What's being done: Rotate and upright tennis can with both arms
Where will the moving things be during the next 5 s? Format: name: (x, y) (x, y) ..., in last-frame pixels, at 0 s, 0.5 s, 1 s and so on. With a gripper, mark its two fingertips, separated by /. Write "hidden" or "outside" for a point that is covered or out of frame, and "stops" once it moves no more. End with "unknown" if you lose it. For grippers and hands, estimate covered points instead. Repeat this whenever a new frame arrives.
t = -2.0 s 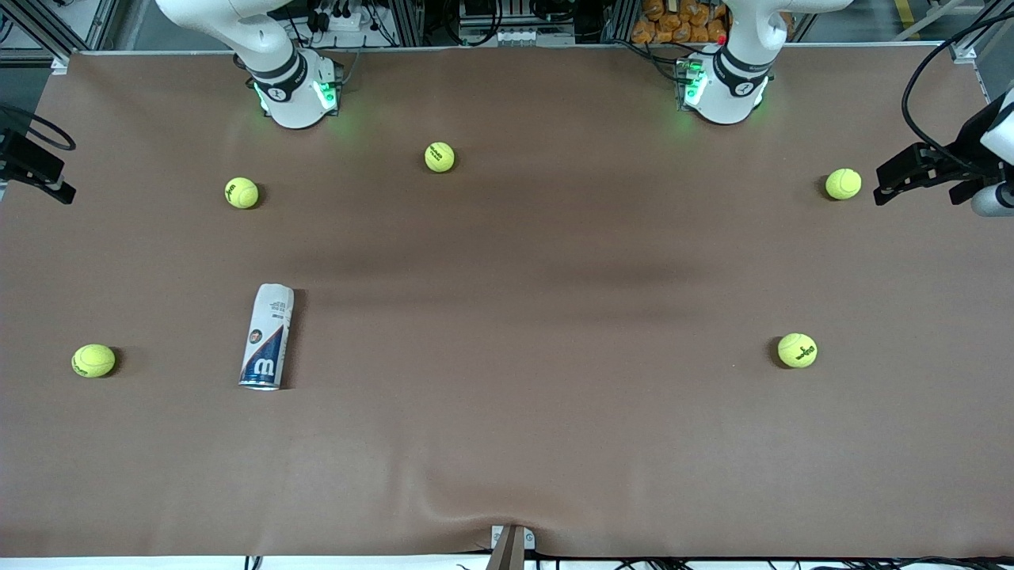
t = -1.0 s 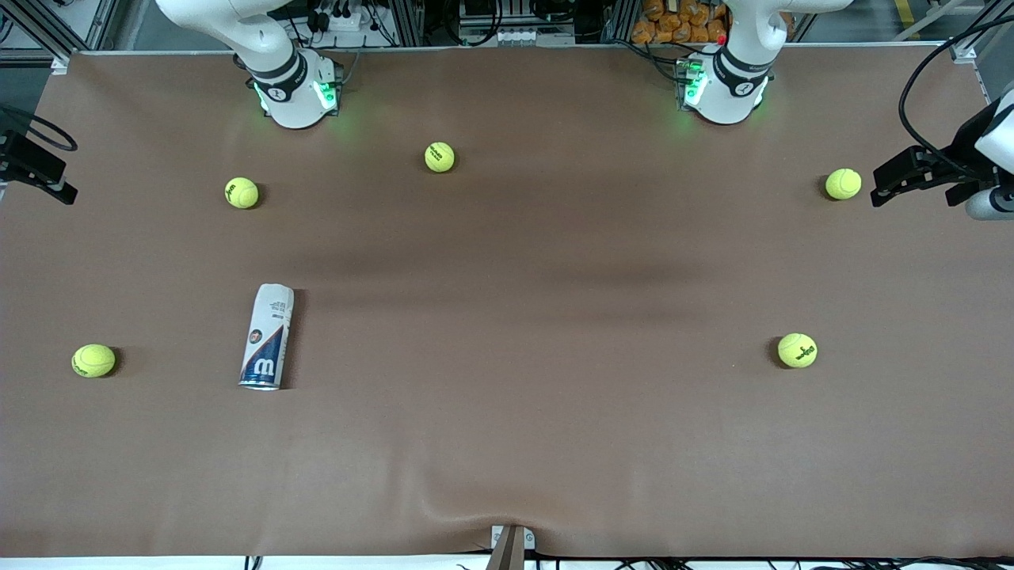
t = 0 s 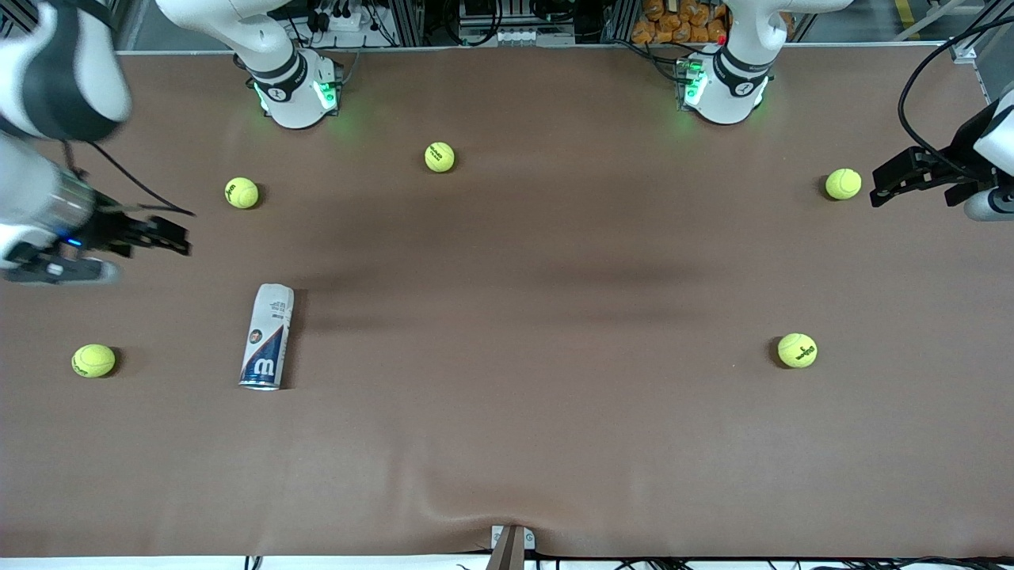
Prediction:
white and blue tennis ball can: (266, 336) (266, 336) (264, 336) (260, 335) (261, 332) (266, 332) (313, 339) (450, 314) (512, 298) (570, 283) (570, 283)
robot's left gripper: (875, 201)/(944, 200) (875, 202)/(944, 200) (874, 203)/(943, 201) (873, 203)/(942, 202) (873, 204)/(941, 202) (873, 204)/(941, 202) (872, 204)/(941, 203) (872, 204)/(941, 203) (872, 204)/(941, 203) (871, 206)/(939, 204) (844, 211)/(906, 212)
robot's right gripper: (136, 253)/(189, 251) (209, 288)/(256, 284) (229, 316)/(274, 312) (231, 325)/(275, 321) (242, 330)/(285, 328) (247, 331)/(283, 329) (296, 342)/(331, 334) (431, 326)/(456, 304) (539, 303)/(542, 279) (566, 291)/(564, 261) (554, 263)/(556, 229)

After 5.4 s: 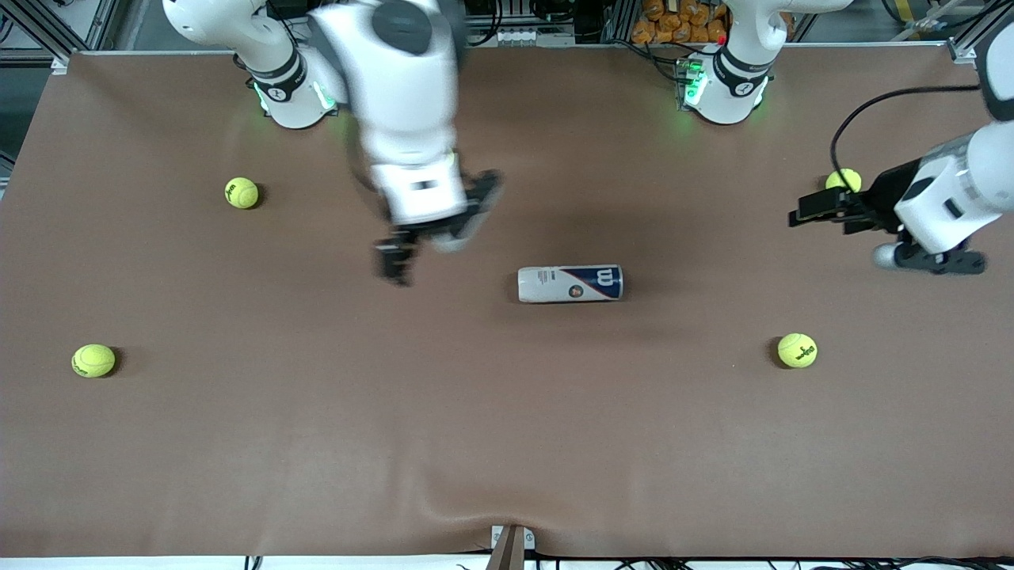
white and blue tennis ball can: (570, 283) (568, 263) (566, 240) (567, 249) (568, 258) (568, 254) (567, 245) (567, 242) (567, 245) stops
robot's left gripper: (791, 221)/(842, 227) (728, 242)/(764, 251) (673, 261)/(694, 267) (654, 272)/(672, 274) (644, 271)/(662, 271) (637, 269)/(648, 269) (619, 259)/(630, 258) (614, 249)/(625, 248) (604, 243)/(614, 241) (599, 247)/(603, 246) (593, 252)/(594, 252)
robot's right gripper: (400, 284)/(431, 242) (189, 292)/(252, 256) (72, 247)/(149, 237) (28, 230)/(99, 228) (0, 226)/(69, 226) (8, 202)/(79, 200) (14, 191)/(85, 188) (11, 190)/(82, 188) (6, 190)/(77, 188) (15, 204)/(85, 202) (32, 208)/(102, 205)

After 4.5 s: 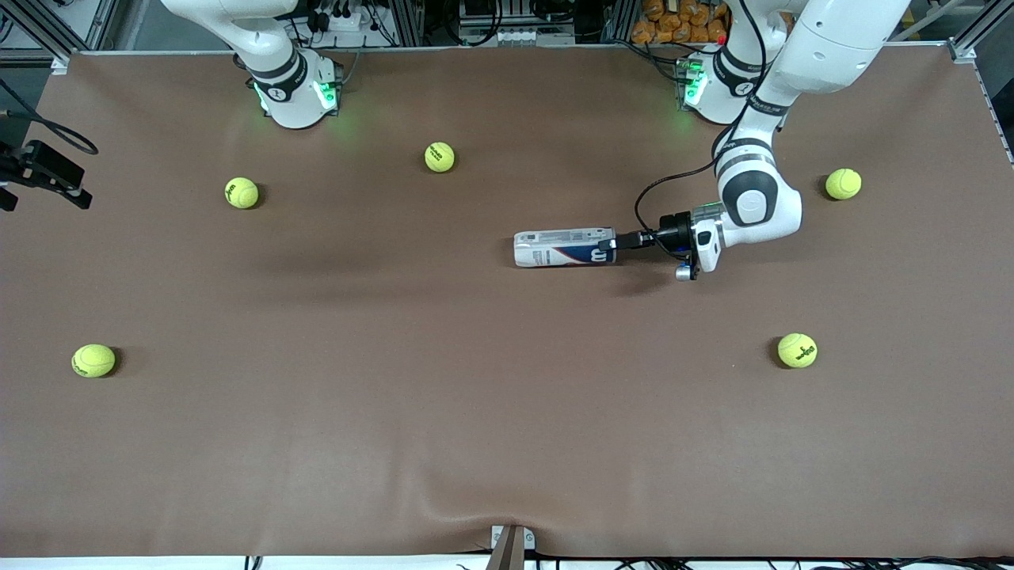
white and blue tennis ball can: (564, 249) (561, 251) (565, 248) (570, 247) (554, 242) (542, 243) (536, 244) stops
robot's left gripper: (599, 247)/(602, 246) (593, 253)/(593, 253) (596, 256)/(597, 255) (580, 249)/(582, 249) (557, 238)/(559, 237) (529, 238)/(531, 237) (525, 245)/(527, 244) (518, 245)/(520, 244) (506, 250)/(529, 241) (493, 252)/(536, 235) (488, 258)/(533, 240)
robot's right gripper: (16, 205)/(86, 203) (33, 209)/(103, 205) (54, 214)/(118, 206) (35, 219)/(101, 213) (11, 203)/(78, 198) (9, 198)/(78, 193) (34, 214)/(101, 207) (56, 222)/(123, 212) stops

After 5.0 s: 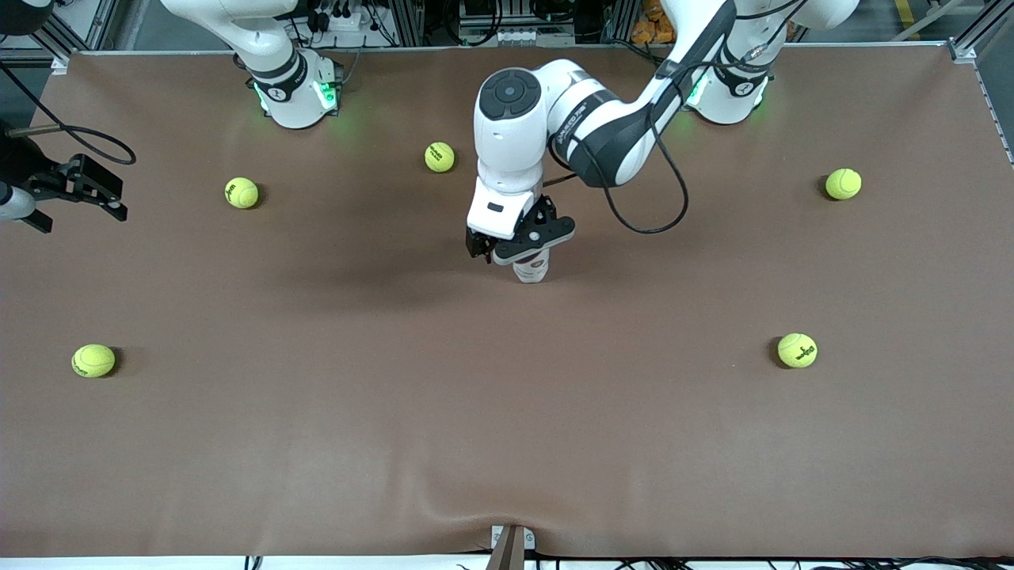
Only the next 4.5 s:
robot's left gripper: (488, 258)/(533, 240) (507, 273)/(553, 253) (555, 284)/(605, 265) (642, 295)/(698, 279) (746, 285)/(808, 277) (791, 225)/(859, 219) (853, 171)/(925, 166) (874, 162)/(949, 160) (896, 181)/(969, 181) (896, 183)/(967, 180)

